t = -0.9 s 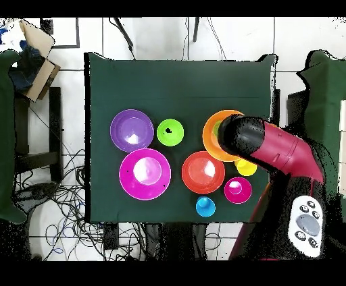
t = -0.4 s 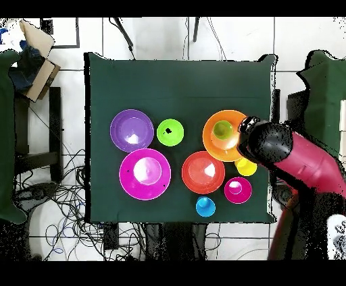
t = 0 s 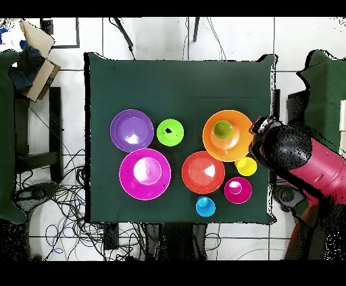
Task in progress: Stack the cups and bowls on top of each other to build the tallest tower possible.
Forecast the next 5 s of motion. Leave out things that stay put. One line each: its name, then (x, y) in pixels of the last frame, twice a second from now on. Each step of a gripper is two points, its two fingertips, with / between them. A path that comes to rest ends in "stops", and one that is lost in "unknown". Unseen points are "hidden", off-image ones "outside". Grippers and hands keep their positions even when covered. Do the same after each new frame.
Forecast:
small orange cup: hidden hidden hidden (250, 123) (244, 123) (239, 124) (239, 127) (241, 128) (246, 134) (251, 142) (254, 142)
gripper: (271, 127)/(271, 127) (259, 123)/(259, 123) (247, 120)/(247, 120) (240, 118)/(240, 118) (230, 117)/(230, 117) (225, 120)/(225, 120) (230, 124)/(230, 124) (231, 125)/(231, 125) (235, 130)/(235, 130) (240, 138)/(240, 138) (242, 136)/(242, 136)

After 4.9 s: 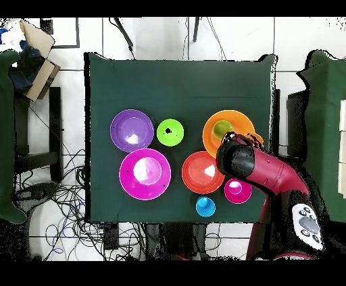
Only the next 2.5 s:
small orange cup: (254, 142) (255, 139) (250, 140) (246, 143) (243, 143) (241, 141)
gripper: (242, 136)/(242, 136) (242, 133)/(242, 133) (237, 135)/(237, 135) (234, 138)/(234, 138) (232, 137)/(232, 137) (231, 136)/(231, 136)

